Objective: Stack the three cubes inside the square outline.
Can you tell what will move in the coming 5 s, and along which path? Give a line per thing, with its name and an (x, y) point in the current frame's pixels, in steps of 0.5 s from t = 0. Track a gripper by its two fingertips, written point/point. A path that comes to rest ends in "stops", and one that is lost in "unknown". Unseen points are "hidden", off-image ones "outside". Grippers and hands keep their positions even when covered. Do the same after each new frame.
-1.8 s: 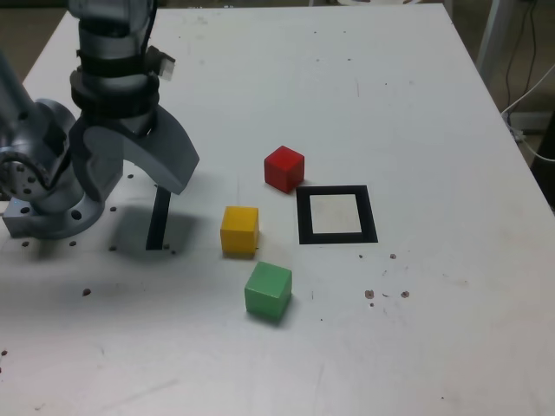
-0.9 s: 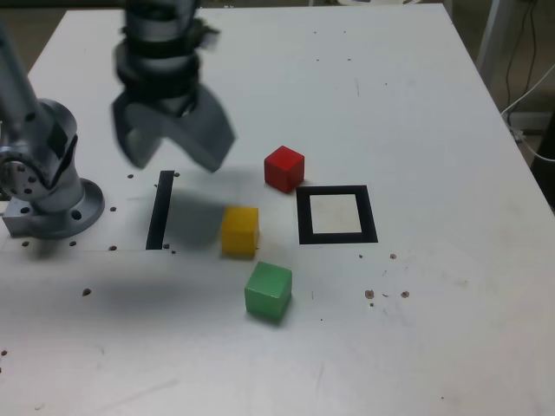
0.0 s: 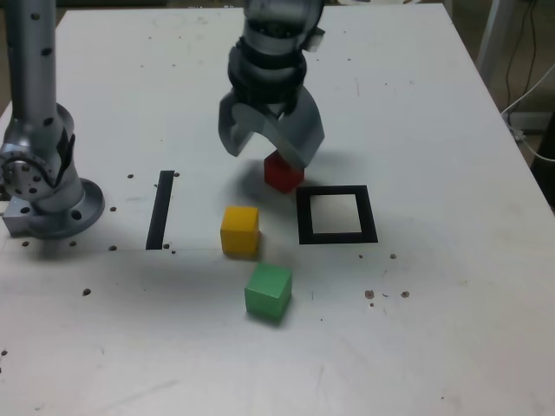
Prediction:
red cube: (284, 169) (281, 169) (277, 168) (279, 166) (301, 168) (326, 180) (331, 191) (331, 197) (332, 202) stops
gripper: (304, 176)/(247, 147) (295, 179)/(255, 158) (281, 173)/(262, 161) (273, 169)/(265, 165) (292, 157)/(284, 154) (323, 184)/(314, 183) (333, 196)/(322, 195) (369, 206)/(316, 201) (378, 207)/(305, 197) (320, 181)/(241, 170) (265, 223)/(187, 207)

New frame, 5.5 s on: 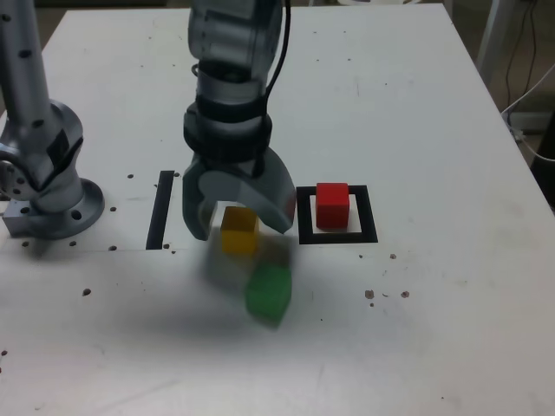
yellow cube: (239, 231) (240, 231) (241, 231) (256, 217) (292, 185) (313, 172) (323, 174) (330, 175) (331, 178) stops
gripper: (282, 241)/(211, 227) (264, 236)/(217, 228) (252, 235)/(229, 232) (239, 233)/(227, 232) (277, 191)/(265, 190) (330, 169)/(318, 169) (331, 173)/(319, 173) (333, 179)/(317, 178) (340, 183)/(317, 182) (366, 187)/(318, 185) (382, 186)/(306, 183)

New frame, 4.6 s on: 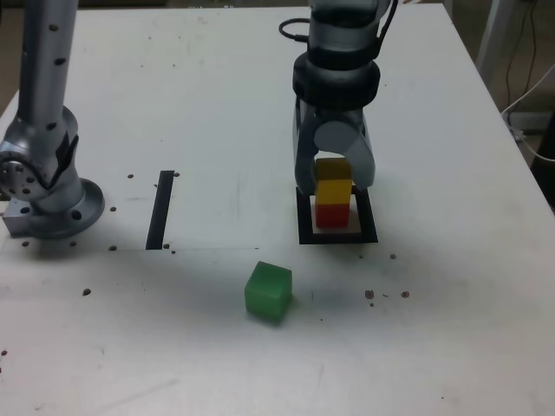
green cube: (268, 290) (268, 290) (268, 290) (268, 290) (268, 290) (268, 290) (268, 290) (271, 278) (286, 219) (304, 166) (329, 151)
gripper: (380, 186)/(315, 183) (380, 185)/(304, 181) (336, 183)/(252, 171) (300, 261)/(213, 236) (301, 304)/(224, 276) (286, 308)/(233, 289) (270, 298)/(245, 289) (274, 298)/(256, 292) (273, 244)/(255, 239) (312, 174)/(293, 172) (336, 159)/(318, 158)

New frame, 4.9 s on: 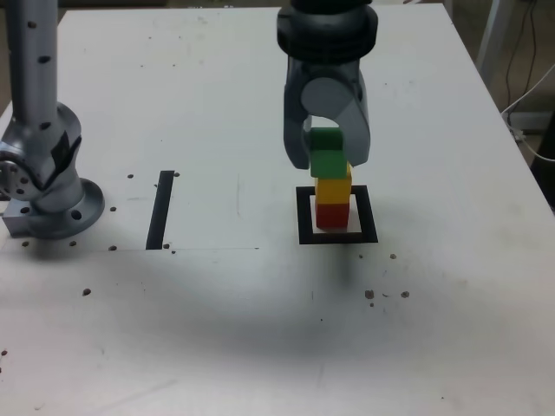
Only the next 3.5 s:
gripper: (334, 160)/(316, 159) (343, 153)/(325, 152) (337, 161)/(319, 160) (342, 161)/(323, 160) (382, 165)/(321, 162) (393, 165)/(310, 159) (341, 138)/(257, 130) (257, 165)/(179, 149)

